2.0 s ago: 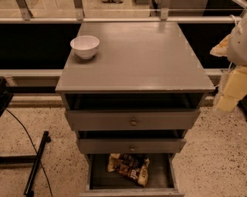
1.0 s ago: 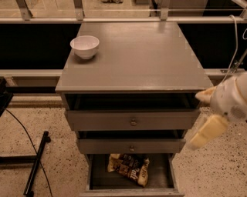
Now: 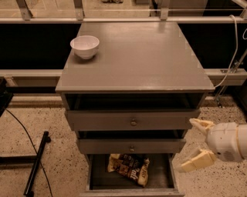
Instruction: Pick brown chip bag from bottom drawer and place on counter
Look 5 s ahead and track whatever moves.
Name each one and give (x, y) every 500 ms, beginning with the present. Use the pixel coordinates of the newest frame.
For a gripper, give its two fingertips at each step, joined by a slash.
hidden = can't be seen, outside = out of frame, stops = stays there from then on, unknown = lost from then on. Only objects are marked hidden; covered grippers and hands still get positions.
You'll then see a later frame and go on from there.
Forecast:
robot gripper: (190, 120)/(178, 170) (180, 126)/(167, 175) (169, 131)/(155, 180) (166, 134)/(153, 182) (159, 138)/(151, 186) (155, 142)/(150, 188) (149, 147)/(148, 192) (146, 150)/(146, 193) (144, 152)/(144, 195) (141, 155)/(141, 195) (136, 157)/(135, 195)

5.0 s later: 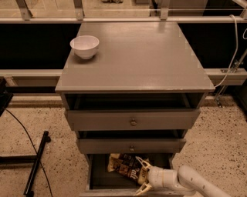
robot gripper: (136, 157)/(135, 195) (138, 158)/(135, 194) (140, 158)/(134, 192) (141, 159)/(134, 192) (140, 159)/(133, 191) (139, 159)/(133, 190) (136, 162)/(133, 190) (135, 164)/(132, 189) (137, 161)/(132, 188) (139, 158)/(132, 188) (139, 156)/(131, 188)

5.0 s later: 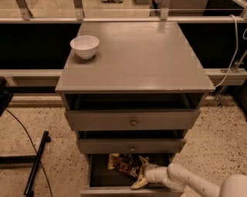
brown chip bag: (129, 165) (129, 165) (129, 165) (129, 165) (129, 165) (129, 165) (129, 164) (127, 164) (125, 164) (126, 169) (125, 173)
robot gripper: (139, 156)/(131, 188) (140, 155)/(132, 186) (144, 154)/(133, 183) (143, 155)/(132, 180) (139, 158)/(131, 177) (136, 162)/(132, 174) (134, 165)/(132, 171) (133, 165)/(131, 170) (131, 166)/(130, 170) (133, 169)/(133, 173) (133, 173)/(133, 177)

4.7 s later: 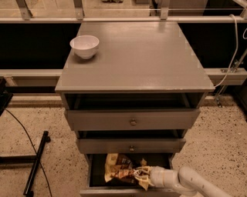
brown chip bag: (127, 170) (124, 175) (122, 179) (120, 180) (121, 174) (122, 169) (146, 157) (170, 146) (174, 145) (175, 115) (173, 85)
robot gripper: (134, 170)/(134, 174) (133, 174)/(132, 179) (131, 178)/(131, 183) (131, 178)/(131, 184) (134, 172)/(135, 178) (136, 165)/(139, 172) (162, 154)/(165, 162) (188, 145)/(191, 152) (192, 143)/(195, 151) (193, 113)/(195, 119) (192, 80)/(193, 86)

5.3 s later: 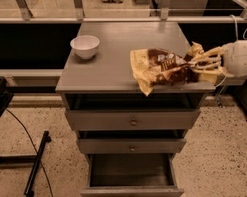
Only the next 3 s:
brown chip bag: (171, 68) (173, 53) (174, 45) (162, 42) (150, 40) (150, 41) (150, 49)
robot gripper: (189, 62)/(191, 67) (189, 48)/(190, 53) (188, 40)/(189, 44) (174, 38)/(175, 42) (161, 36)/(161, 40) (161, 35)/(160, 39) (164, 27)/(156, 45)

